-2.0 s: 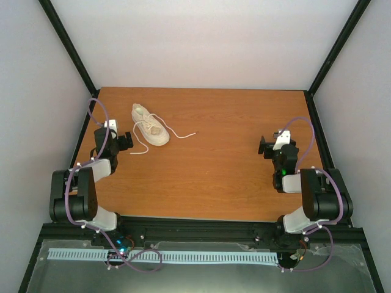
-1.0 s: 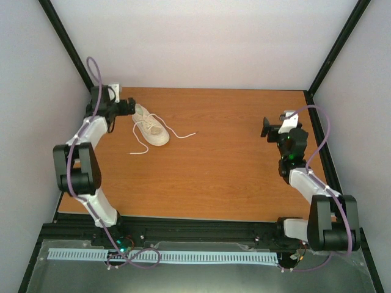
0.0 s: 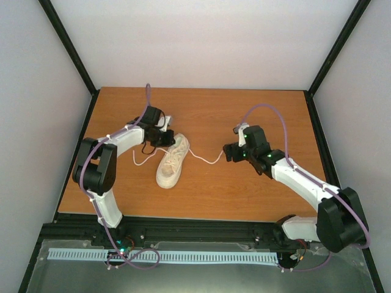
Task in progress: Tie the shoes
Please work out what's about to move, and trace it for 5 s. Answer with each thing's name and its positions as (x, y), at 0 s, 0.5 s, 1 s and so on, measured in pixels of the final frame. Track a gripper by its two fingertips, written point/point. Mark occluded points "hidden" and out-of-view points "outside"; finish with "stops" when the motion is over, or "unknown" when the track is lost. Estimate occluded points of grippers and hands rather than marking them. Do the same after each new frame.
cream lace-up sneaker: (173, 161) (187, 167) (193, 163) stops
robot's left gripper: (175, 143)/(175, 143) (186, 147)/(186, 147) (187, 145)/(187, 145) (171, 126)/(187, 126) (149, 160)/(156, 178) (152, 152)/(152, 152) (168, 142)/(168, 142) (165, 145)/(165, 145) (166, 150)/(166, 150) (165, 144)/(165, 144) (172, 127)/(172, 127)
robot's right gripper: (225, 148)/(243, 143) (232, 155)/(247, 154) (229, 159)/(242, 159) (231, 158)/(245, 158) (236, 160)/(238, 160) (243, 149)/(243, 149) (180, 123)/(181, 123) (171, 138)/(171, 138) (166, 128)/(166, 128) (172, 130)/(184, 128) (180, 135)/(186, 127)

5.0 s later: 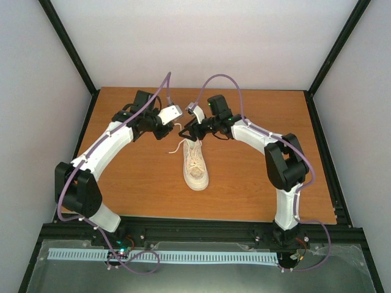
robot's left gripper: (173, 125)/(173, 125) (170, 116)/(177, 126) (179, 134)/(186, 142) (183, 137)/(188, 143) (187, 140)/(189, 142) (186, 140)/(186, 141) stops
robot's right gripper: (179, 135)/(185, 128) (179, 125)/(179, 125) (182, 127)/(183, 127) (185, 126)/(186, 126) (187, 127)/(188, 127) (185, 127)/(186, 127) (188, 127)/(189, 126) (187, 127)/(188, 127) (187, 127)/(188, 127) (185, 126)/(186, 126) (179, 123)/(185, 122)

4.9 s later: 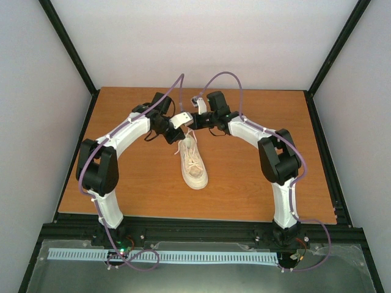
cream lace-up sneaker: (193, 162) (193, 162) (193, 162) (193, 162) (193, 162) (193, 161) (191, 153) stops
robot's left gripper: (184, 138)/(184, 138) (184, 140)/(184, 140) (183, 139)/(183, 139) (183, 139)/(183, 139) (182, 139)/(182, 139) (179, 134)/(183, 141) (183, 133)/(188, 147) (188, 139)/(188, 139) stops
robot's right gripper: (182, 123)/(183, 123) (184, 122)/(193, 121) (199, 143)/(204, 130) (189, 138)/(189, 124) (184, 136)/(184, 135) (188, 137)/(188, 136) (189, 135)/(189, 135) (190, 136)/(190, 136) (190, 134)/(193, 131) (196, 131)/(201, 126) (189, 137)/(194, 134)

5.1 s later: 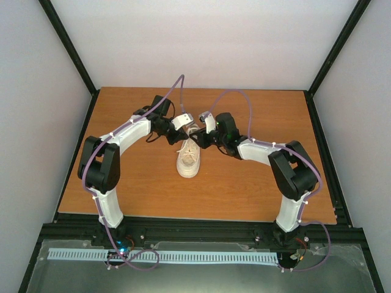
robot's left gripper: (187, 138)/(187, 138) (187, 138)/(187, 138) (184, 136)/(184, 136) (186, 140)/(186, 140) (174, 140)/(178, 152) (172, 146)/(174, 154) (165, 138)/(165, 138) (169, 138)/(173, 147) (175, 143)/(176, 156) (177, 149)/(177, 149) (177, 146)/(177, 146)
robot's right gripper: (190, 136)/(194, 133) (189, 133)/(193, 131) (193, 140)/(193, 140) (196, 151)/(197, 151) (200, 156)/(200, 156) (202, 156)/(203, 156) (212, 156)/(213, 155) (218, 158)/(219, 157) (220, 158)/(221, 157) (206, 168)/(208, 163) (204, 166)/(205, 159)

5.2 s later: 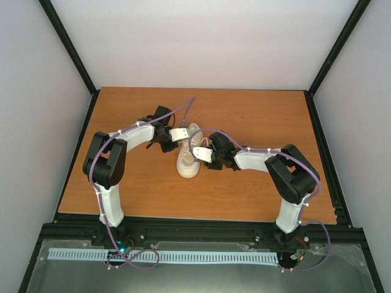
cream lace-up sneaker: (190, 151) (190, 151) (190, 151) (190, 151) (190, 151) (190, 151) (190, 151) (191, 150) (194, 150) (195, 152) (196, 160)
robot's left gripper: (177, 146)/(177, 146) (178, 145)/(178, 145) (178, 145)/(178, 145) (177, 145)/(177, 145) (169, 142)/(169, 142) (150, 128)/(150, 129) (131, 136)/(131, 136) (119, 136)/(119, 136) (139, 139)/(139, 139) (184, 157)/(184, 158) (184, 169)/(184, 169)
robot's right gripper: (205, 161)/(206, 154) (205, 156)/(206, 149) (201, 155)/(202, 150) (206, 155)/(206, 155) (212, 153)/(212, 153) (237, 131)/(237, 131) (248, 136)/(248, 136) (260, 142)/(261, 142) (246, 144)/(246, 144) (208, 160)/(208, 160) (208, 168)/(208, 168)

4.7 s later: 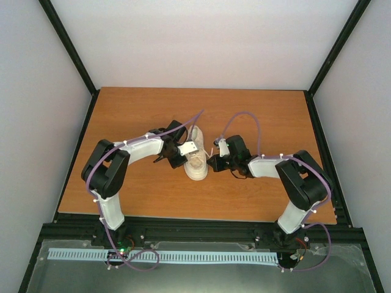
cream lace-up sneaker: (195, 154) (196, 165) (197, 169) stops
robot's left gripper: (183, 162)/(183, 163) (183, 177)/(183, 177) (168, 133)/(168, 133) (174, 125)/(174, 125) (173, 123)/(173, 123) (159, 176)/(163, 188) (181, 148)/(188, 158) (188, 152)/(196, 160) (192, 152)/(197, 156) (196, 155)/(196, 155) (196, 154)/(196, 154)
robot's right gripper: (207, 162)/(207, 162) (208, 176)/(208, 176) (231, 155)/(240, 153) (193, 158)/(197, 148) (184, 151)/(185, 150) (187, 152)/(187, 152) (189, 151)/(190, 150) (193, 148)/(193, 147) (192, 147)/(193, 146) (193, 147)/(198, 145) (219, 165)/(228, 160)

